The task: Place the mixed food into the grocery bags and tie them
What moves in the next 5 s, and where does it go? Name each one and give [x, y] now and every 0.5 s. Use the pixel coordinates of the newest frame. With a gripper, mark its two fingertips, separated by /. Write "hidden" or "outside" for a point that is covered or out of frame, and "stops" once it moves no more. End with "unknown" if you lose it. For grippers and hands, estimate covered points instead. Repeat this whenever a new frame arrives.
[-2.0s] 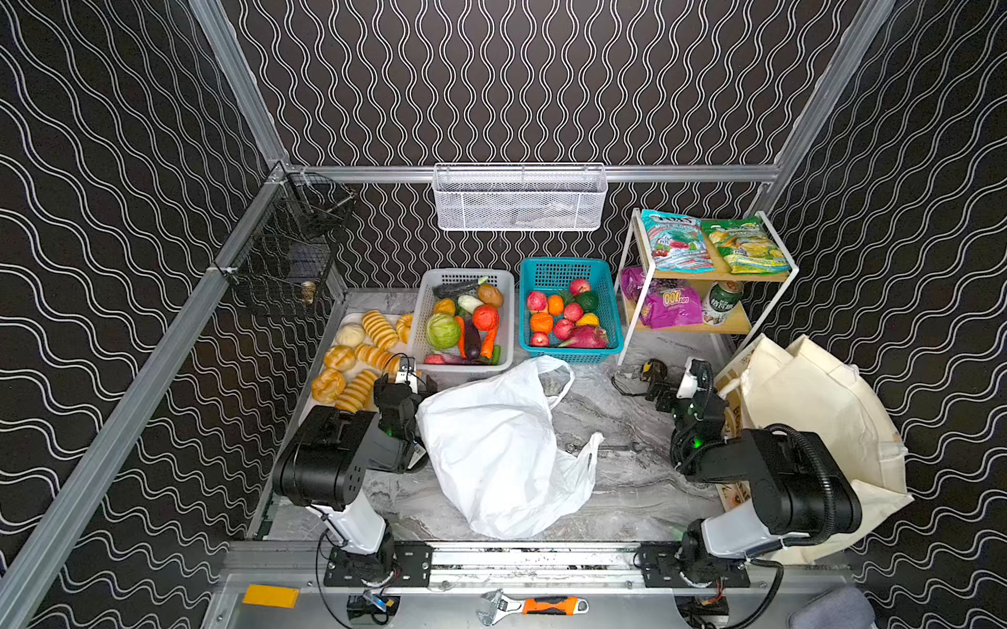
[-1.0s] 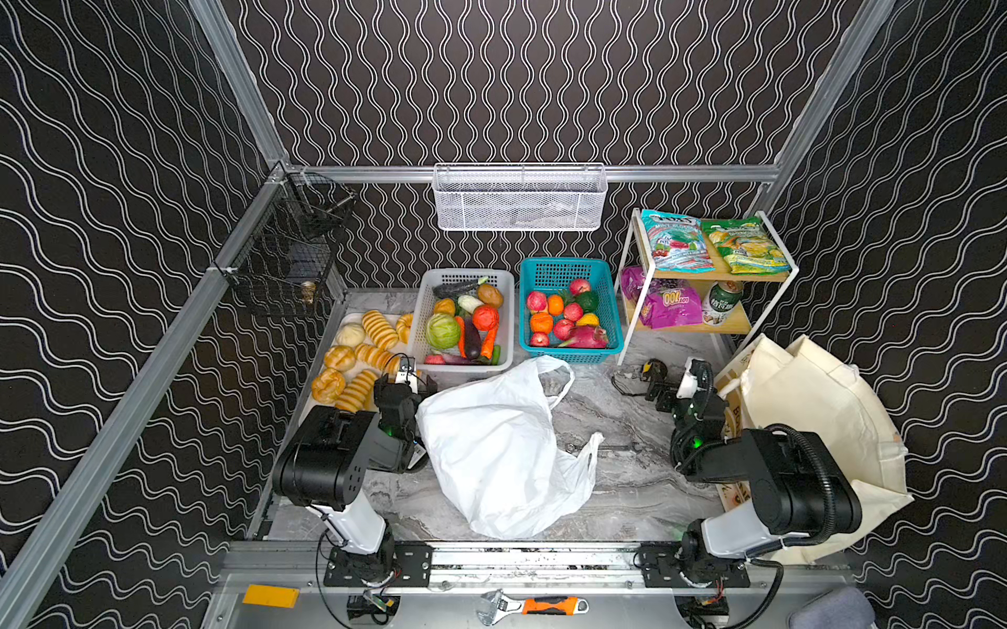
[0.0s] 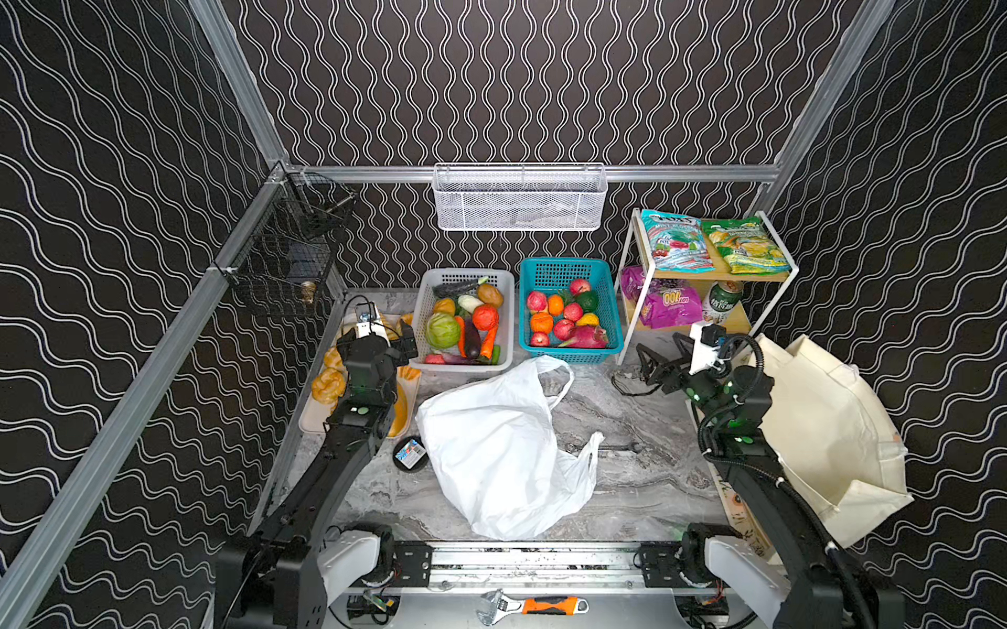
white plastic bag: [504, 448] [504, 450] [498, 455] [490, 460] [486, 462] [476, 468] [464, 476] [456, 485] [451, 488] stops
cream floral tote bag: [810, 443] [800, 448] [792, 442] [785, 428] [740, 424] [655, 431] [608, 433] [602, 430] [599, 429] [589, 428] [579, 428]
robot's left gripper: [356, 330]/[401, 322] [507, 351]/[532, 362] [516, 445]/[546, 460] [469, 446]/[504, 459] [496, 411]/[529, 428] [520, 388]/[550, 406] [564, 380]/[592, 400] [595, 386]/[625, 409] [553, 378]/[578, 386] [549, 383]/[551, 383] [535, 387]/[537, 387]
robot's right gripper: [639, 345]/[673, 335] [725, 307]/[771, 330] [727, 389]/[774, 418] [753, 404]/[753, 404] [741, 368]/[742, 369] [651, 372]/[652, 373] [611, 354]/[615, 356] [604, 348]/[605, 349] [609, 349]/[609, 349] [606, 344]/[616, 350] [655, 366]/[675, 385]

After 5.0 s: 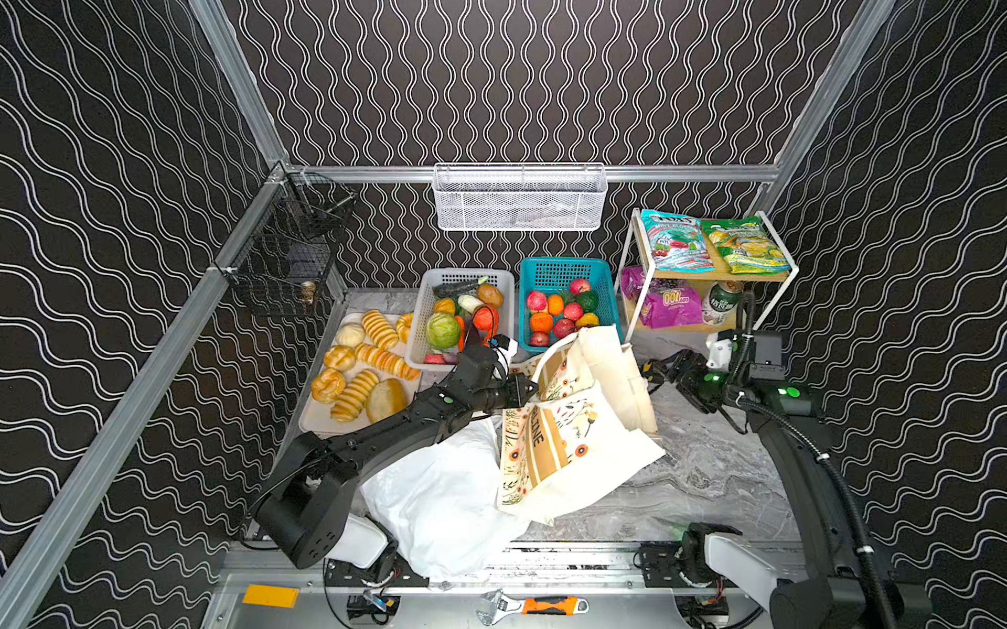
cream floral tote bag: [579, 428] [585, 430] [598, 435] [611, 441] [618, 437] [670, 418] [691, 426] [650, 418] [648, 416] [650, 409] [645, 390]
robot's left gripper: [535, 387]/[537, 387] [537, 387]/[539, 387] [533, 355]/[555, 357] [520, 387]/[546, 386] [533, 406]/[546, 405] [525, 374]/[550, 374] [530, 372]/[552, 372] [558, 370]/[579, 369] [602, 383]/[623, 387] [605, 375]/[626, 378] [610, 371]/[611, 371]
robot's right gripper: [655, 366]/[675, 385] [630, 407]/[632, 409] [655, 363]/[656, 364] [652, 385]/[674, 402] [646, 407]/[647, 408] [704, 347]/[704, 347] [619, 368]/[620, 368] [596, 352]/[616, 357] [607, 342]/[629, 350] [689, 357]/[728, 383] [689, 351]/[690, 351]

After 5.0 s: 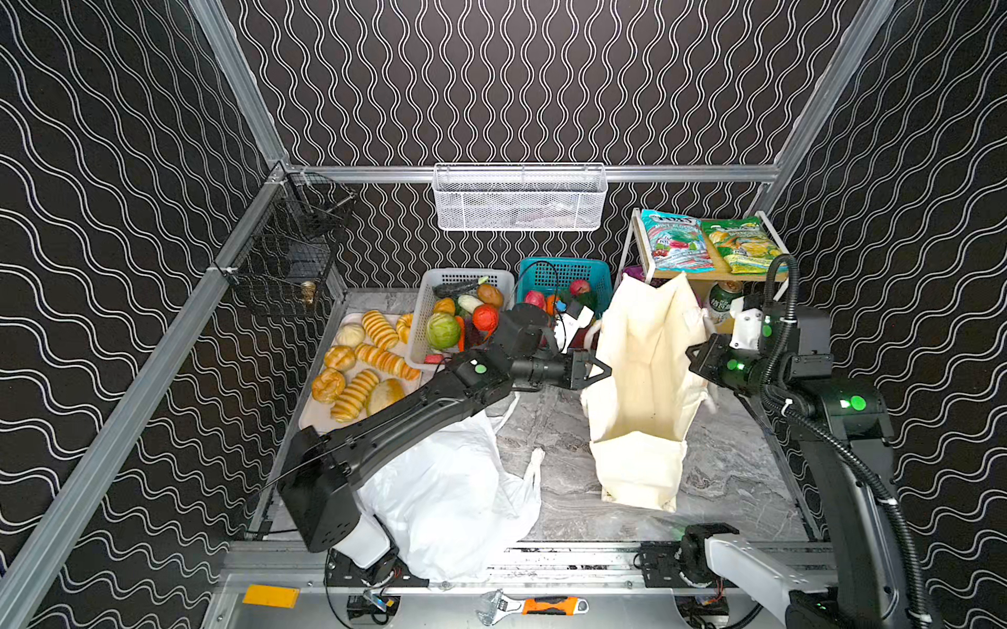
cream floral tote bag: [645, 390] [607, 409] [604, 417] [615, 410] [604, 412] stops
robot's left gripper: [610, 371]/[611, 371] [570, 380]/[571, 381] [571, 395]/[572, 395] [593, 395]/[595, 395] [554, 390]/[555, 390] [536, 387]/[557, 389] [533, 376]/[555, 379] [518, 368]/[550, 377] [502, 351]/[538, 367] [502, 344]/[538, 361] [502, 341]/[539, 357]
robot's right gripper: [689, 351]/[690, 351] [644, 363]/[645, 364] [657, 382]/[658, 382] [696, 382]/[697, 382] [640, 371]/[641, 371] [623, 362]/[642, 370] [708, 326]/[750, 348] [706, 338]/[741, 351] [712, 315]/[747, 321] [706, 306]/[743, 309] [701, 303]/[736, 304]

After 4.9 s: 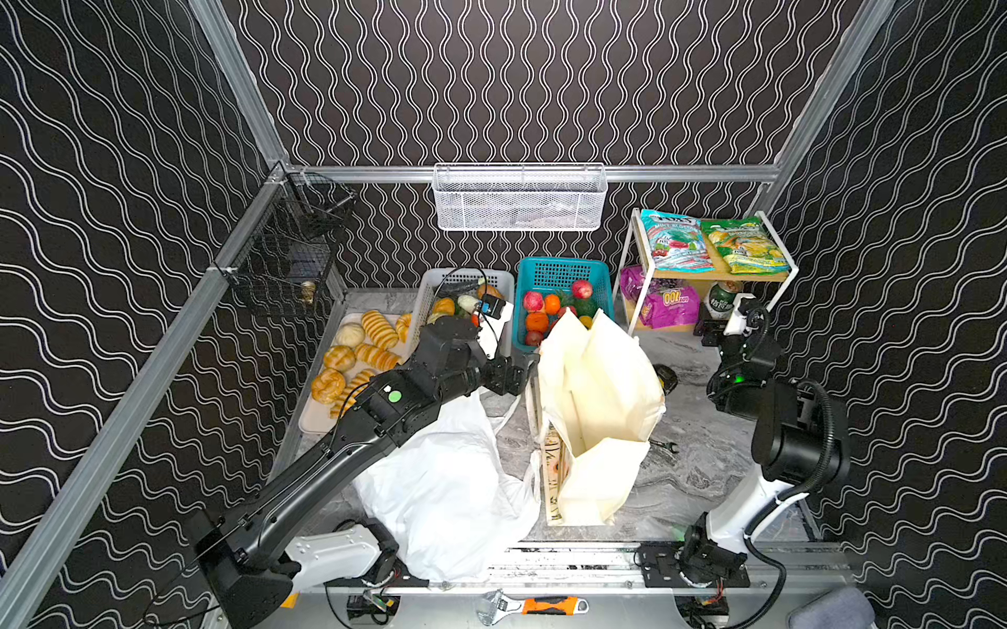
green drink can: [722, 300] [721, 302] [722, 311] [722, 316] [655, 338] [623, 346] [618, 350] [614, 354] [590, 354] [585, 374] [582, 389]
robot's left gripper: [502, 342]/[539, 358] [504, 340]/[540, 356] [504, 339]/[540, 356] [513, 334]/[548, 354] [566, 313]/[595, 341] [611, 319]/[638, 356] [608, 330]/[629, 360] [610, 339]/[622, 358] [583, 331]/[602, 351] [584, 352]/[602, 371] [580, 371]/[598, 390]
robot's right gripper: [702, 304]/[737, 305] [703, 306]/[729, 306] [704, 319]/[731, 318] [697, 327]/[724, 322] [634, 362]/[651, 343] [611, 373]/[625, 350] [604, 376]/[618, 350] [606, 379]/[620, 351] [631, 347]/[666, 328] [627, 362]/[650, 366] [640, 360]/[642, 361]

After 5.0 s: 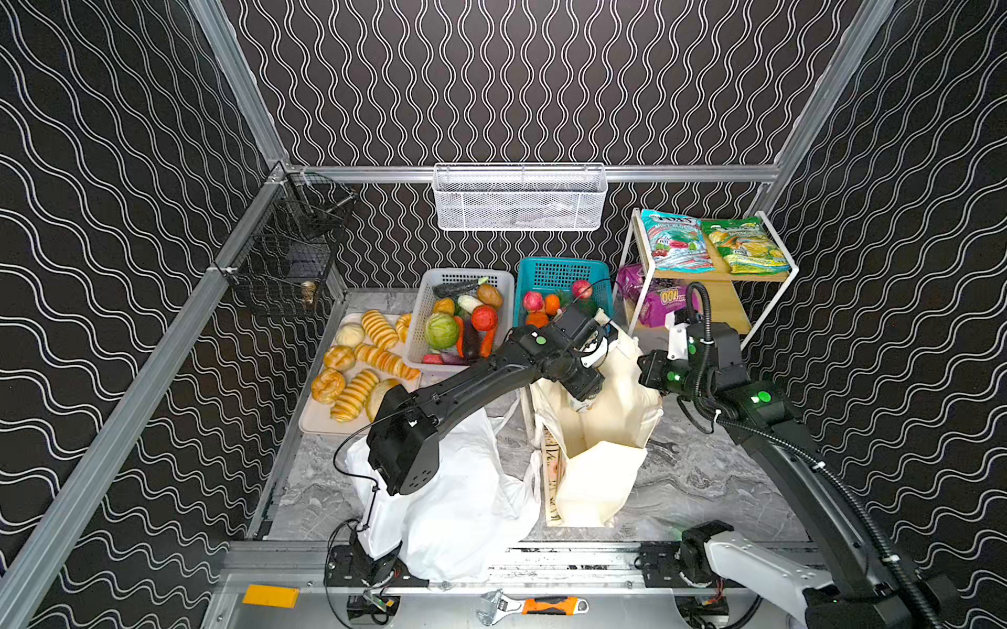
robot's left gripper: [581, 370]/[599, 389] [572, 371]/[591, 387] [570, 379]/[590, 394] [574, 376]/[595, 391] [568, 379]/[593, 399] [573, 361]/[606, 386] [575, 344]/[611, 371] [526, 323]/[566, 342] [487, 346]/[527, 353] [496, 354]/[533, 358] [499, 354]/[535, 357]
robot's right gripper: [639, 360]/[641, 360] [638, 361]/[639, 362] [636, 361]/[637, 361] [637, 359]/[638, 359] [637, 359]/[639, 360] [636, 365]/[639, 366] [624, 351]/[649, 359] [699, 326]/[720, 348] [703, 309]/[706, 329] [696, 302]/[698, 321] [688, 290]/[686, 308]

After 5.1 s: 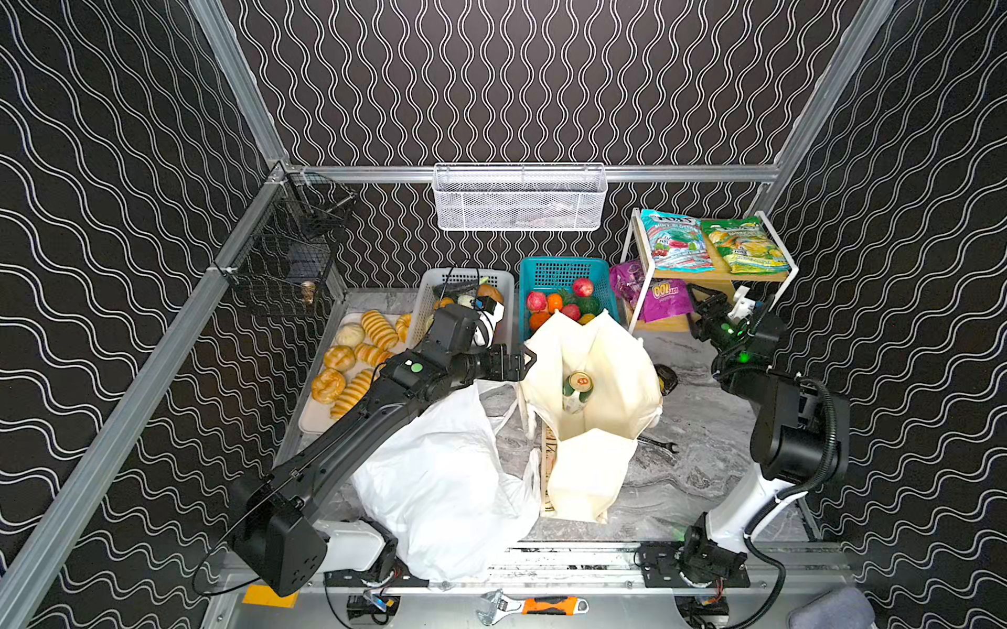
purple snack packet: [651, 292] [651, 292] [651, 292] [651, 292] [659, 297] [667, 301] [678, 306] [680, 307] stops
robot's right gripper: [687, 286]/[686, 304] [689, 319]/[690, 319] [691, 309]/[692, 319] [687, 303]/[687, 313] [686, 308]/[686, 310] [706, 326]/[706, 326] [707, 322]/[710, 337] [707, 311]/[722, 325] [693, 304]/[707, 314] [698, 315]/[698, 315] [703, 322]/[704, 322]

